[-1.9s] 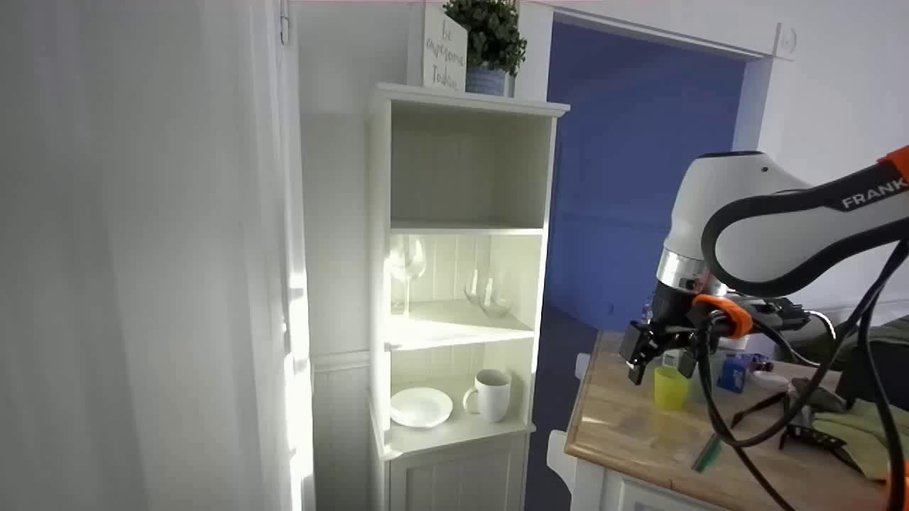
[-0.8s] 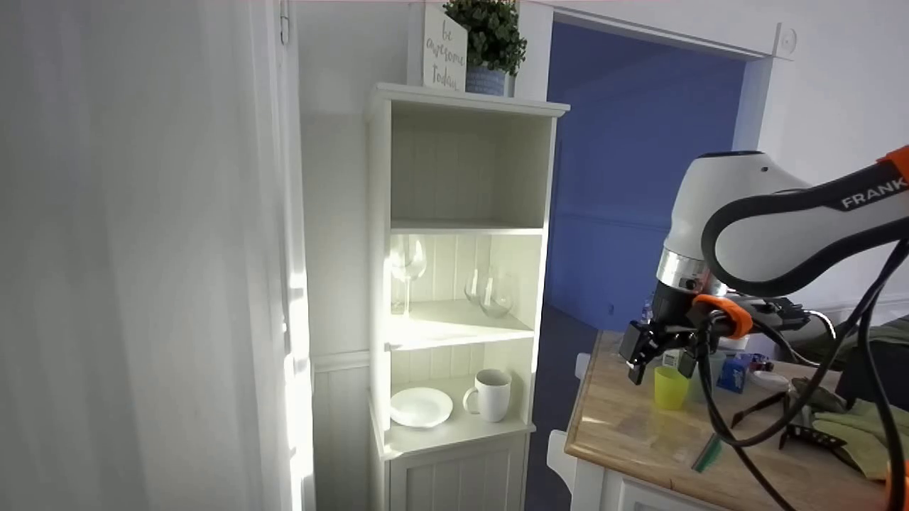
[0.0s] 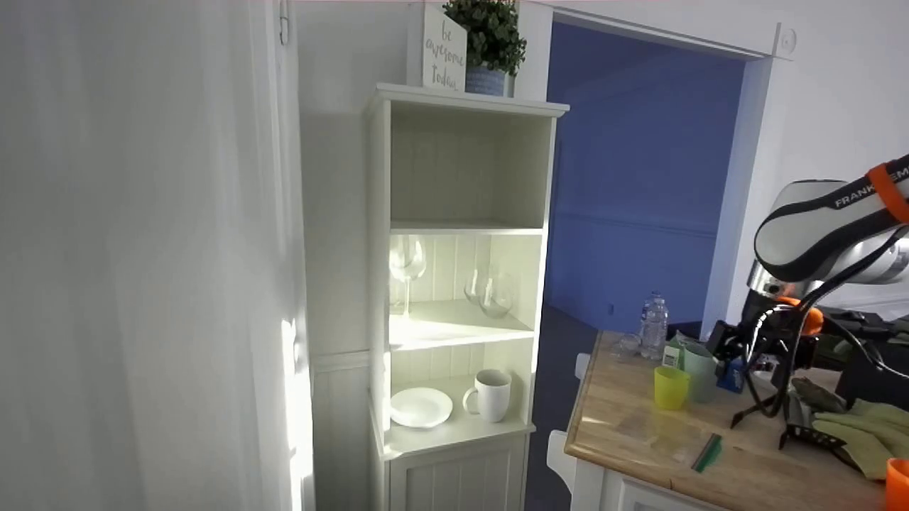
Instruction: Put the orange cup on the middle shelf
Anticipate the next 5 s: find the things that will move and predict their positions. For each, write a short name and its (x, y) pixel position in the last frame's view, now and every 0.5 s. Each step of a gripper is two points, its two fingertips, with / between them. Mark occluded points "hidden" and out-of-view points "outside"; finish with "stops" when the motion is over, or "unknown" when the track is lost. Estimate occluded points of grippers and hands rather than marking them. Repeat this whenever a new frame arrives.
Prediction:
orange cup: (906, 487) (906, 487) (906, 487) (906, 487) (907, 487) (907, 488) (908, 489) (906, 489) (898, 486) (887, 478) (834, 441)
gripper: (774, 384)/(722, 377) (815, 422)/(758, 413) (835, 438)/(776, 431) (866, 452)/(803, 443) (888, 458)/(820, 447) (891, 453)/(822, 442) (906, 461)/(834, 449) (898, 472)/(842, 462) (877, 473)/(859, 470) (864, 460)/(861, 459) (827, 433)/(825, 433)

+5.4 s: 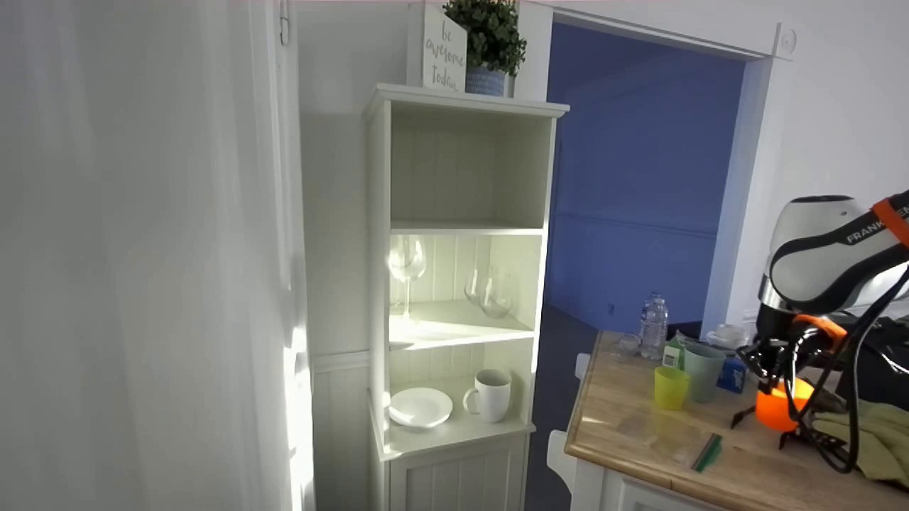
orange cup: (783, 405) (710, 374) (682, 358) (668, 354) (618, 343) (565, 315) (530, 303) (514, 306) (511, 308) stops
gripper: (767, 390)/(765, 391) (694, 363)/(693, 363) (667, 346)/(666, 346) (663, 346)/(662, 347) (612, 336)/(611, 336) (562, 306)/(562, 307) (528, 300)/(528, 300) (516, 301)/(516, 302) (512, 307)/(512, 309) stops

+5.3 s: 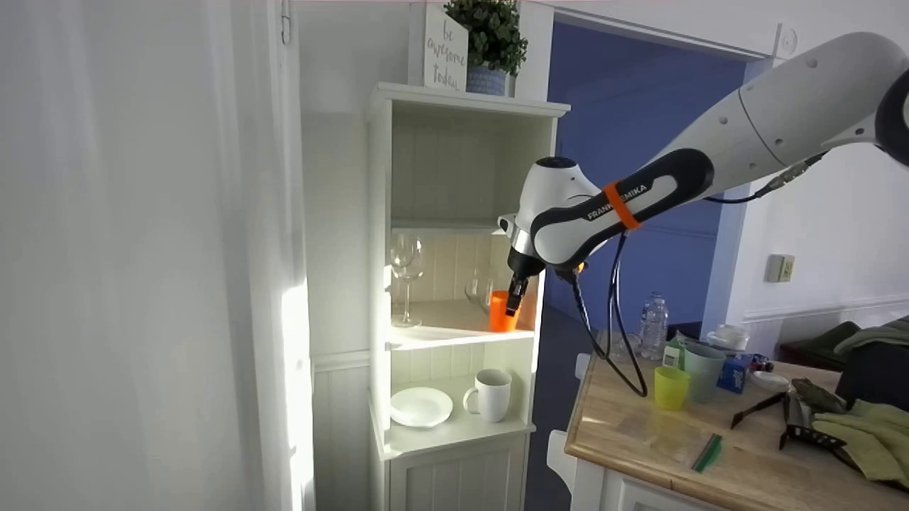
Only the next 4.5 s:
gripper: (513, 303)/(510, 313) (511, 295)/(505, 311) (512, 288)/(502, 308) (513, 286)/(505, 303) (515, 285)/(506, 302) (512, 286)/(503, 304) (519, 289)/(511, 307) (545, 286)/(535, 315) (596, 305)/(585, 326) (642, 282)/(630, 292)

